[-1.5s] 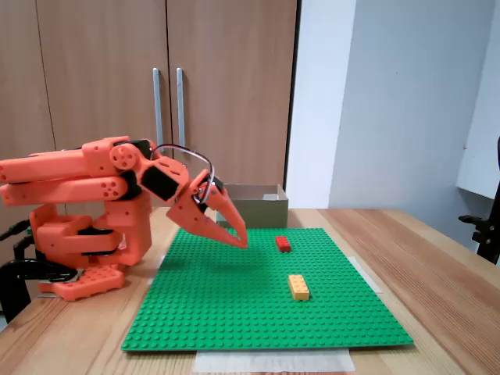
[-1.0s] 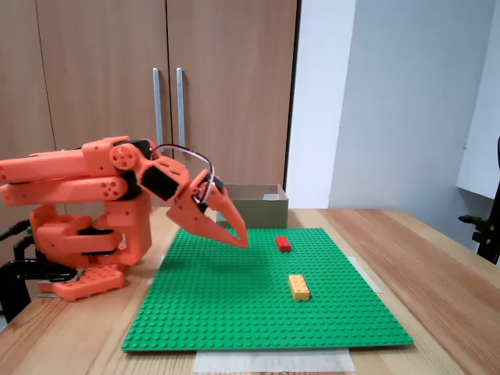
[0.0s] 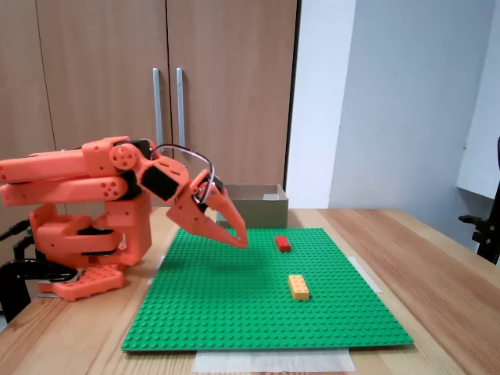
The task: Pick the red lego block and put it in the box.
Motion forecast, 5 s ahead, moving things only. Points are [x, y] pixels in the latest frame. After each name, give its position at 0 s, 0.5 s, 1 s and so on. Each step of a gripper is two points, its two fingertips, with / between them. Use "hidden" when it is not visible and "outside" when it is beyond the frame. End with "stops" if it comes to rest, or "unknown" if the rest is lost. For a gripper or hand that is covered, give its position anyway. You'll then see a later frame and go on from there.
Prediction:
gripper: [240, 261]/[240, 261] [240, 261]/[240, 261] [240, 261]/[240, 261] [240, 261]/[240, 261] [240, 261]/[240, 261] [238, 264]/[238, 264] [235, 242]/[235, 242] [278, 207]/[283, 204] [292, 206]/[300, 202] [294, 213]/[302, 209] [292, 221]/[303, 216]

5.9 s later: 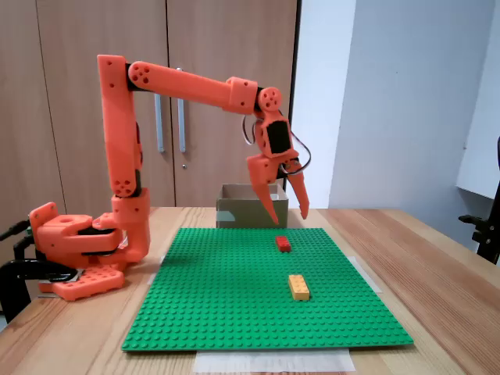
gripper: [281, 226]/[303, 222] [278, 230]/[302, 227] [273, 234]/[296, 231] [272, 238]/[295, 234] [272, 242]/[296, 238] [271, 245]/[295, 242] [271, 246]/[295, 243] [272, 245]/[296, 242] [272, 248]/[296, 245] [273, 249]/[297, 247] [269, 246]/[292, 242]

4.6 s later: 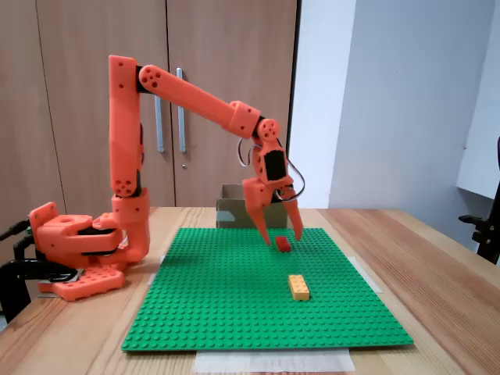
red lego block: [283, 244] [283, 244] [283, 245] [283, 245] [279, 245] [275, 245] [276, 235] [277, 224] [274, 211] [260, 186] [251, 175]
gripper: [272, 249]/[296, 246] [269, 246]/[293, 243] [268, 251]/[291, 248] [268, 252]/[291, 250] [268, 253]/[290, 251] [268, 253]/[279, 252] [268, 253]/[276, 252] [273, 242]/[282, 241] [272, 219]/[280, 217] [256, 191]/[263, 188] [247, 178]/[253, 175]

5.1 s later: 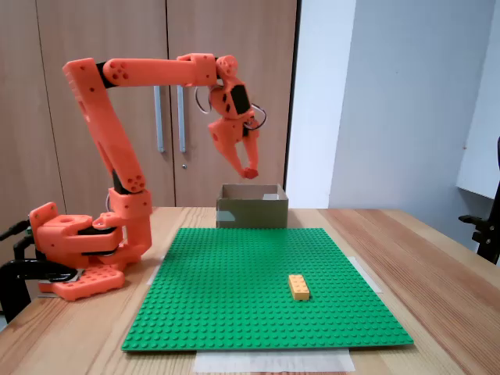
red lego block: [250, 173] [245, 183] [244, 189] [244, 193] [246, 197] [248, 202] hidden hidden hidden hidden hidden
gripper: [244, 179]/[250, 176] [239, 191]/[244, 188] [239, 194]/[245, 191] [240, 196]/[245, 194] [241, 201]/[246, 198] [244, 212]/[249, 210] [243, 212]/[249, 210] [245, 213]/[250, 211] [248, 215]/[253, 213] [248, 217]/[261, 211] [252, 197]/[267, 190]

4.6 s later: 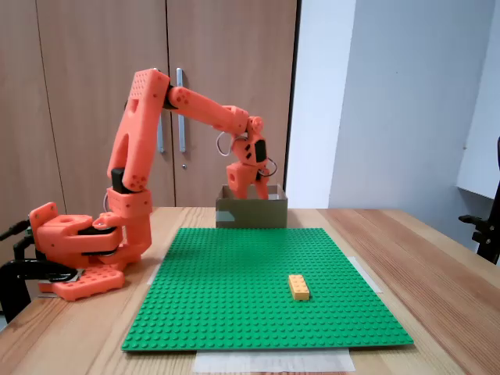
gripper: [248, 218]/[262, 212] [253, 190]/[268, 182] [262, 188]/[274, 179] [270, 203]/[282, 189] [252, 233]/[253, 232] [247, 248]/[247, 248] [245, 254]/[245, 254] stops

